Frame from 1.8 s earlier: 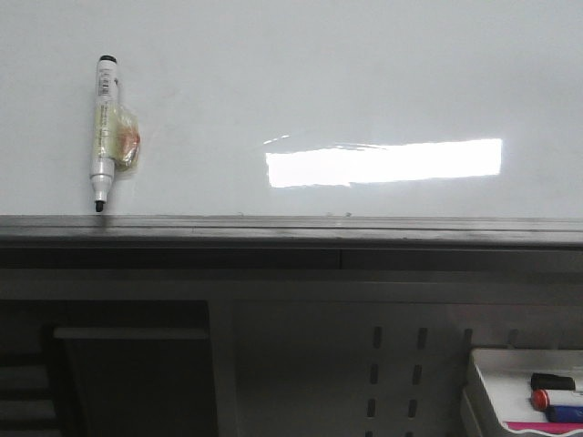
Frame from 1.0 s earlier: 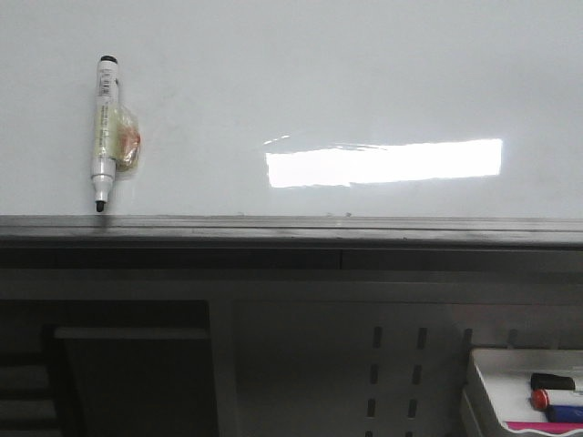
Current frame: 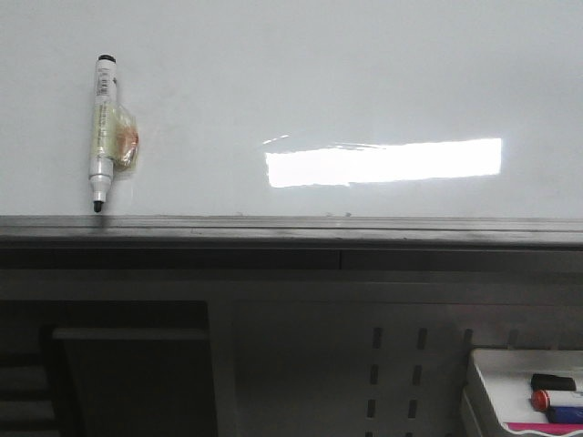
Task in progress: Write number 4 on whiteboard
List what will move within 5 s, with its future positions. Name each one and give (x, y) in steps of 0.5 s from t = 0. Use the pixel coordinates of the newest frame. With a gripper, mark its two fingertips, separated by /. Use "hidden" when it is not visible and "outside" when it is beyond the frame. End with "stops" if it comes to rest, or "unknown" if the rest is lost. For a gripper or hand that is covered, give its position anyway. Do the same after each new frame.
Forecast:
white marker with taped red magnet: (108, 135) (108, 135) (108, 135) (108, 135) (108, 135) (108, 135) (119, 131) (154, 80) hidden hidden hidden
robot's left gripper: outside outside outside outside outside/(2, 111) (74, 157)/(115, 159) (107, 179)/(123, 180) (134, 151)/(144, 155) outside outside (68, 102)/(71, 123)

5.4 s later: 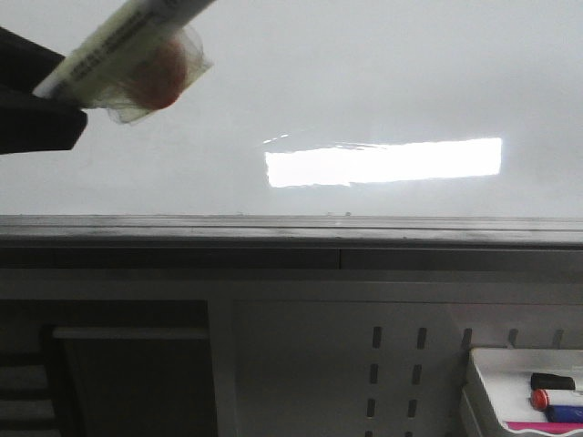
white marker with taped red magnet: (124, 52) (124, 52) (122, 52) (211, 4) (242, 5) (239, 74) (269, 77) (241, 48) (228, 123) (195, 133) (187, 130)
robot's left gripper: (69, 104)/(71, 125) (69, 104)/(71, 126) (59, 82)/(66, 135) outside outside outside outside outside outside outside (105, 101)/(121, 149)
robot's right gripper: outside outside outside outside outside (280, 39)/(291, 39) (324, 37)/(335, 37) (297, 6)/(308, 6) (287, 90)/(298, 90) (254, 54)/(264, 53) (251, 61)/(260, 60)

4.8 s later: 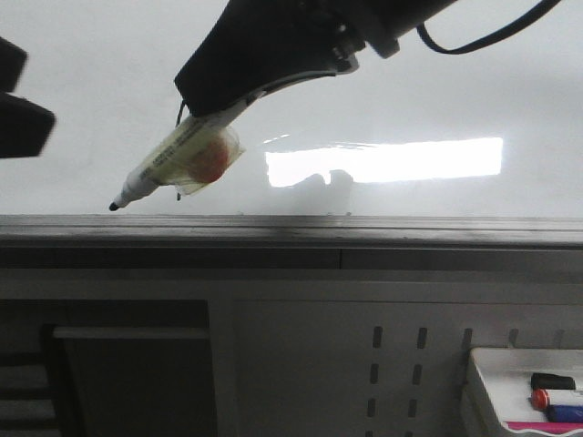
white marker with taped red magnet: (191, 146) (180, 107) (175, 109) (142, 99) (26, 81) (63, 98) (100, 115) (105, 118) stops
robot's left gripper: (29, 87)/(47, 135) (138, 137)/(151, 185) (146, 149)/(151, 164) (134, 153)/(142, 162) (18, 142)/(31, 136) (107, 173)/(119, 169) (111, 174)/(123, 171) (80, 146)/(122, 134) outside outside outside
robot's right gripper: (251, 65)/(260, 64) (252, 22)/(260, 22) (247, 22)/(256, 22) outside outside outside outside outside outside outside outside

